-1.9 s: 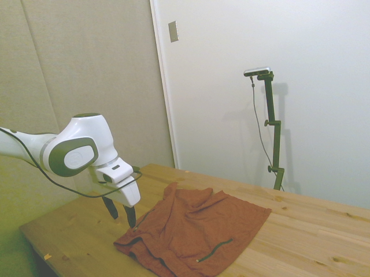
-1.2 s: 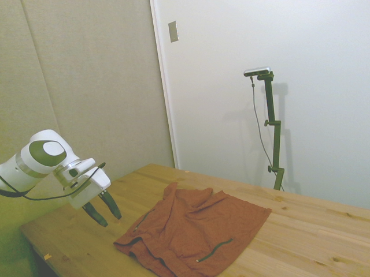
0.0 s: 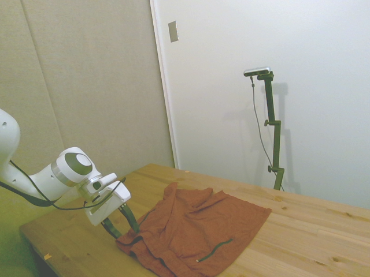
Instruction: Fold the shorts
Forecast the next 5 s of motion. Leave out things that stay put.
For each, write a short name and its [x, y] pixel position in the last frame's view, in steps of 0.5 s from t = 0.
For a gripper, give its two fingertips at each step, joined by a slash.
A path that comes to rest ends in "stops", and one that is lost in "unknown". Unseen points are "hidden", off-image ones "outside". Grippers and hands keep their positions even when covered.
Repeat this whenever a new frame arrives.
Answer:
rust-orange shorts: [194, 230] [194, 230] [194, 230] [193, 229] [194, 230] [197, 231] [201, 233] stops
gripper: [137, 230]/[123, 239] [132, 233]/[123, 240] [129, 237]/[124, 241] [125, 224]/[125, 224] [150, 221]/[150, 221] [182, 256]/[182, 256] [194, 271]/[191, 268] [191, 253]/[179, 245] [147, 213]/[132, 219] [145, 217]/[130, 226] [154, 218]/[139, 225]

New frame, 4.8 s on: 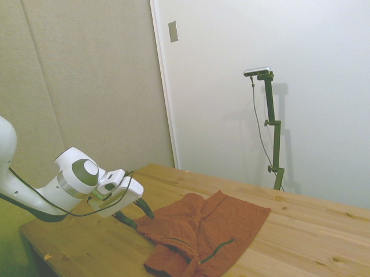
gripper: [153, 217]/[138, 225] [147, 213]/[132, 220] [146, 217]/[130, 225] [154, 217]/[138, 224] [163, 214]/[149, 220] [160, 207]/[147, 213] [164, 208]/[150, 215] [167, 211]/[154, 216] [162, 212]/[153, 216] [159, 215]/[155, 217] [170, 198]/[170, 198]

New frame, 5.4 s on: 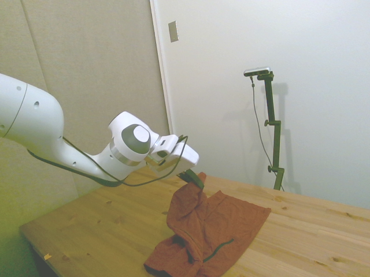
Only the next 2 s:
rust-orange shorts: [207, 232] [211, 232] [216, 234] [214, 238] [212, 240]
gripper: [203, 187]/[203, 187] [240, 185]/[240, 185] [254, 184]/[254, 184] [255, 181]/[248, 182] [173, 208]/[161, 203]

